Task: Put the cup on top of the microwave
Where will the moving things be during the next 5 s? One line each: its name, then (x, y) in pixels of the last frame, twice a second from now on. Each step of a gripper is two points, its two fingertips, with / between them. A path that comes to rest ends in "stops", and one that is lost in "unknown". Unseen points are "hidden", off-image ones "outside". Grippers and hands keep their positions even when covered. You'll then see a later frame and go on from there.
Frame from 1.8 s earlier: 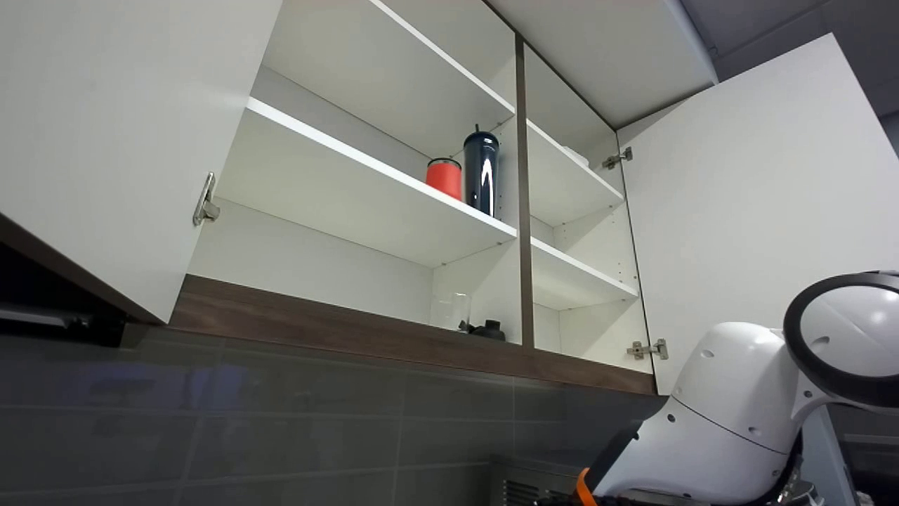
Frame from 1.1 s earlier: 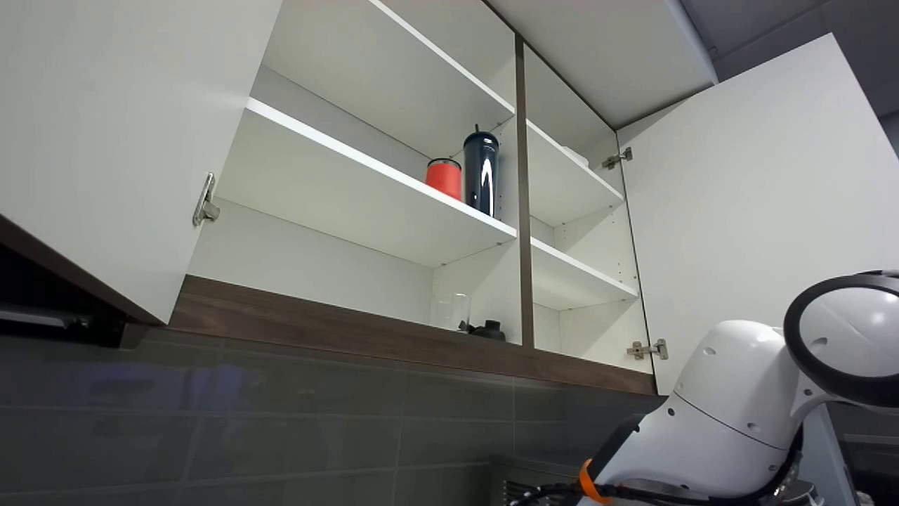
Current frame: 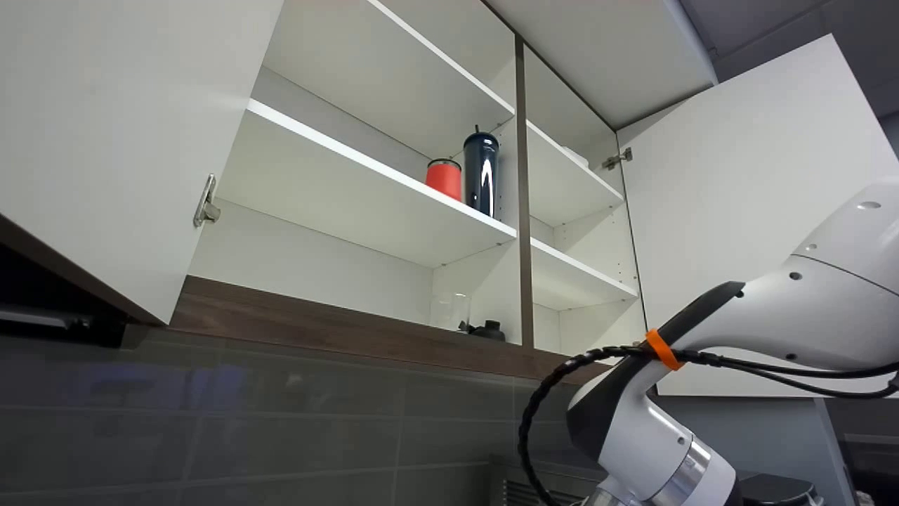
white patterned paper cup: hidden hidden hidden hidden hidden hidden (527, 482) (551, 452) (576, 423) (602, 412) (629, 404)
gripper: outside outside outside outside outside outside (536, 479)/(536, 481) (575, 434)/(575, 436) (582, 421)/(582, 423) (614, 387)/(615, 389) (640, 388)/(642, 389)

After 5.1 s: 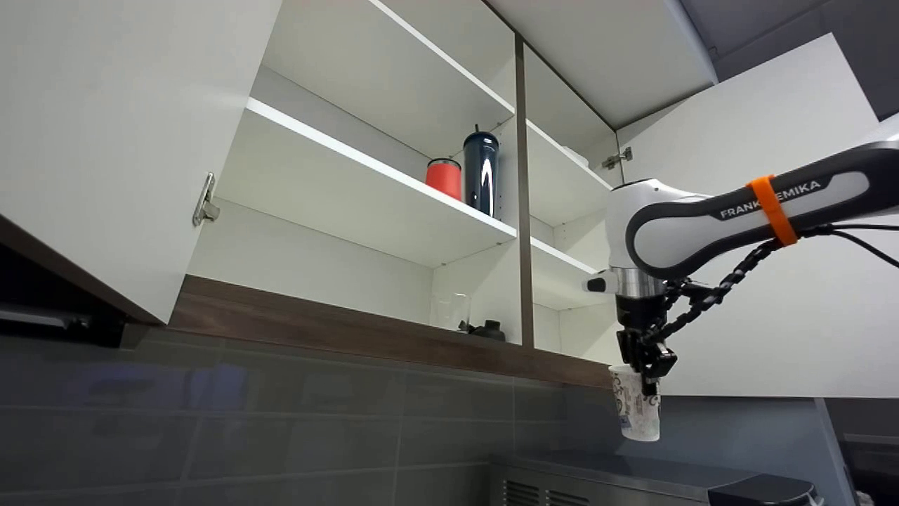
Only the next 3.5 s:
white patterned paper cup: (636, 402) (653, 412) (670, 432) (671, 437) (669, 432) (665, 443) stops
gripper: (645, 392)/(648, 394) (661, 399)/(664, 400) (677, 417)/(679, 418) (678, 423)/(681, 424) (674, 419)/(676, 419) (664, 410)/(676, 416) (659, 380)/(674, 393) (669, 366)/(669, 378)

